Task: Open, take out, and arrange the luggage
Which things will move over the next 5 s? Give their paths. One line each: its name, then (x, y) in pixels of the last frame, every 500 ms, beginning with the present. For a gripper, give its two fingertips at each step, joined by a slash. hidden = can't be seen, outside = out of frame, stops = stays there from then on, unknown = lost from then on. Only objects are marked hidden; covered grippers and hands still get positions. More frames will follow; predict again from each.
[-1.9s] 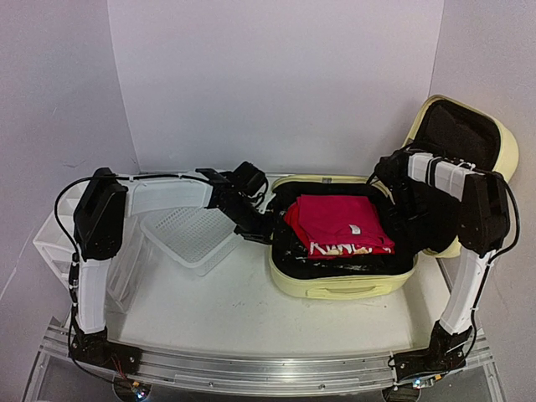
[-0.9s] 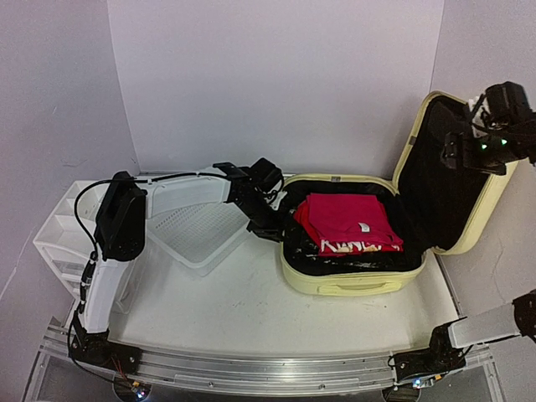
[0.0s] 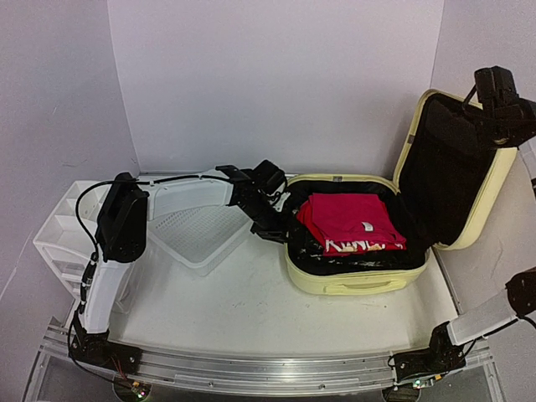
white plastic basket: (206, 223) (206, 223) (206, 223) (206, 223) (206, 223) (205, 221) (229, 223) (231, 233) stops
robot's left gripper: (289, 244)/(295, 244) (299, 243)/(306, 242) (298, 248)/(313, 251) (258, 201)/(275, 208) (212, 226)/(232, 238) (243, 225)/(249, 234) (237, 246)/(237, 250) (245, 261)/(246, 273) (223, 197)/(235, 231) (172, 206)/(197, 200) (161, 222)/(189, 217)
robot's right gripper: (501, 135)/(504, 134) (514, 146)/(516, 147) (502, 152)/(527, 154) (490, 148)/(528, 151) (400, 173)/(419, 180) (371, 191)/(388, 197) (337, 220)/(362, 218) (337, 237)/(367, 225) (343, 235)/(366, 216) (330, 232)/(354, 218) (336, 235)/(361, 222)

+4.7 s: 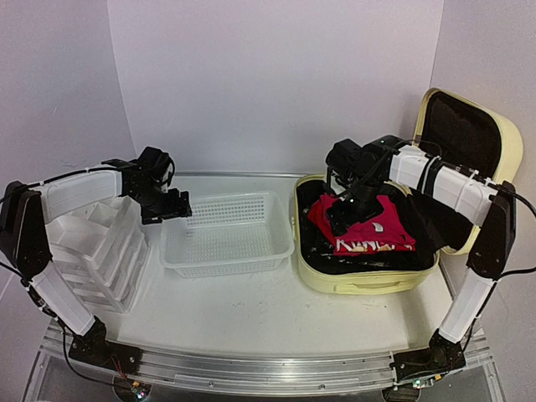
robot's left gripper: (162, 220)/(190, 214) (169, 221)/(194, 217) (169, 203)/(198, 200) (152, 157)/(178, 146) (172, 170)/(190, 160) (175, 176)/(192, 166) (182, 184)/(199, 174) (184, 186)/(202, 174) (199, 198)/(217, 183) (259, 213)/(275, 191) (320, 214)/(333, 190)
robot's right gripper: (335, 233)/(360, 220) (336, 237)/(361, 224) (334, 236)/(359, 223) (332, 233)/(346, 223) (332, 234)/(345, 224) (334, 235)/(345, 227) (336, 233)/(345, 226) (337, 235)/(344, 230) (342, 232)/(343, 232) (350, 225)/(351, 224) (348, 222)/(349, 222)

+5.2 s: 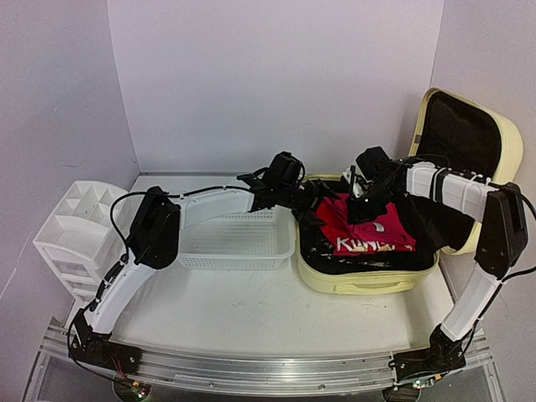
folded magenta T-shirt: (366, 218) (367, 218) (367, 218) (366, 218) (362, 218) (349, 216) (318, 216) (287, 214) (268, 219) (242, 228) (238, 230)
robot's left gripper: (327, 223)/(340, 199) (335, 222)/(345, 200) (342, 220)/(348, 208) (344, 215)/(345, 213) (337, 215)/(339, 213) (329, 202)/(331, 201) (293, 202)/(296, 201) (257, 204)/(259, 203) (234, 215)/(236, 214) (220, 223)/(222, 222) (207, 237)/(210, 236)
robot's right gripper: (349, 221)/(351, 221) (350, 221)/(351, 221) (350, 222)/(351, 221) (349, 222)/(354, 221) (377, 210)/(400, 206) (384, 215)/(406, 210) (386, 213)/(409, 209) (386, 213)/(408, 209) (385, 211)/(407, 208) stops

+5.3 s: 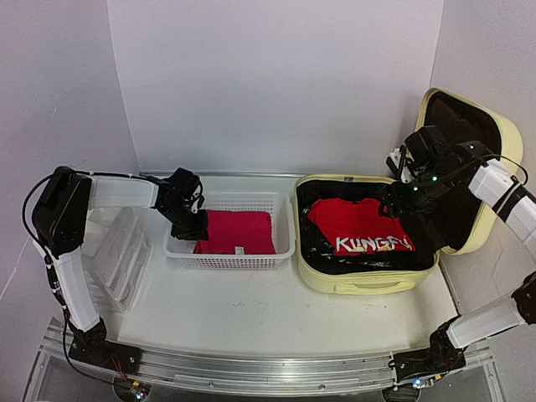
robot's left gripper: (203, 238)/(206, 238) (191, 233)/(202, 233) (176, 192)/(195, 192) (193, 203)/(211, 202) (199, 204)/(217, 203) (200, 205)/(217, 203) (221, 206)/(234, 199) (269, 212)/(280, 198) (309, 215)/(320, 192) (333, 227)/(344, 201) (336, 225)/(346, 204)
robot's right gripper: (380, 212)/(403, 209) (380, 212)/(403, 209) (361, 234)/(387, 225) (334, 245)/(355, 230) (331, 250)/(350, 235) (342, 241)/(350, 233) (347, 236)/(347, 236) (355, 225)/(355, 225) stops

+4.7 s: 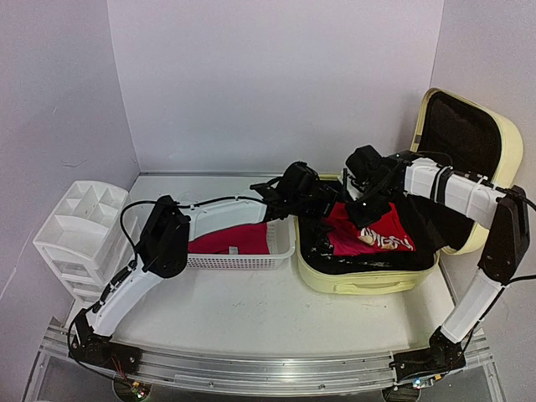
red KUNGFU T-shirt: (365, 223) (366, 223) (367, 222) (367, 223) (356, 224) (339, 222) (307, 218) (275, 215) (242, 225) (239, 228) (236, 229)
robot's left gripper: (334, 229)/(345, 204) (340, 223)/(348, 204) (340, 233)/(350, 214) (345, 221)/(345, 220) (335, 219)/(336, 219) (328, 204)/(329, 203) (285, 201)/(286, 200) (243, 205)/(245, 204) (221, 212)/(222, 211) (212, 222)/(213, 222) (191, 225)/(201, 223)
robot's right gripper: (357, 223)/(357, 223) (356, 225)/(356, 225) (357, 221)/(357, 221) (358, 224)/(358, 224) (370, 214)/(386, 208) (382, 214)/(400, 207) (385, 215)/(403, 208) (378, 218)/(409, 207) stops

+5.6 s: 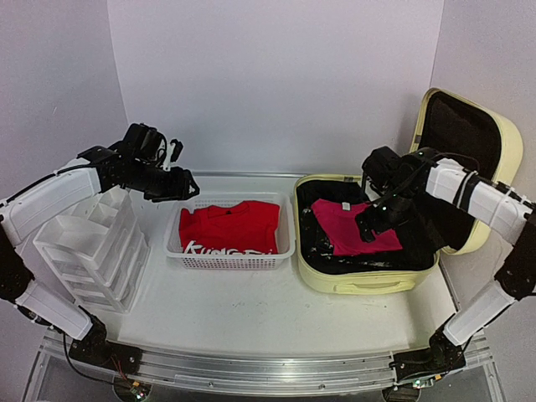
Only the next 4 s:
robot's left gripper: (179, 193)/(198, 191) (195, 193)/(211, 189) (200, 197)/(216, 192) (201, 199)/(217, 194) (207, 202)/(222, 195) (244, 208)/(257, 195) (299, 222)/(311, 202) (328, 229)/(338, 204) (329, 231)/(339, 208)
robot's right gripper: (363, 238)/(391, 225) (333, 241)/(353, 232) (326, 242)/(344, 234) (332, 242)/(345, 236) (339, 241)/(342, 240) (343, 237)/(344, 236) (342, 233)/(344, 232) (344, 232)/(346, 232) (345, 228)/(347, 228)

